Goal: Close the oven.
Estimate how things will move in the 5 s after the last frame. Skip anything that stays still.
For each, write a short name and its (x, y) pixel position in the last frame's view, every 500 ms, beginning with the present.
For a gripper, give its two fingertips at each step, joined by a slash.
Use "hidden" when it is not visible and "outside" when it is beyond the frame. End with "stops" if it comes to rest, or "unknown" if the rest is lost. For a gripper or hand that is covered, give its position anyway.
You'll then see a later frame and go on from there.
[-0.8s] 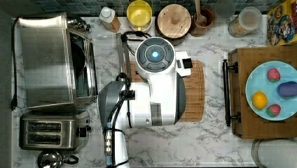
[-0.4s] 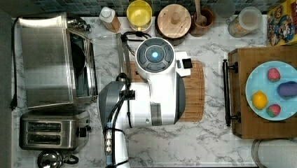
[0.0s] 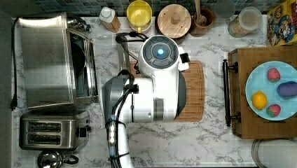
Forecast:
gripper: (154, 77)/(150, 75) (150, 71)/(146, 71) (143, 69)/(140, 69) (145, 64)/(141, 64) (141, 57)/(138, 58) (138, 60)/(135, 61) (132, 64)/(129, 65) (132, 65)/(128, 65) (131, 67)/(128, 67) (131, 67)/(128, 67) (127, 66)/(124, 66)

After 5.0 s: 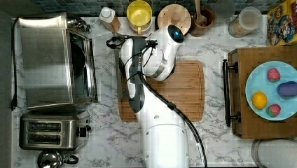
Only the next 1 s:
glass toaster oven door: (109, 66) (98, 66) (87, 66)
gripper: (127, 66)/(124, 66) (118, 62)/(114, 63) (106, 58)/(102, 59)

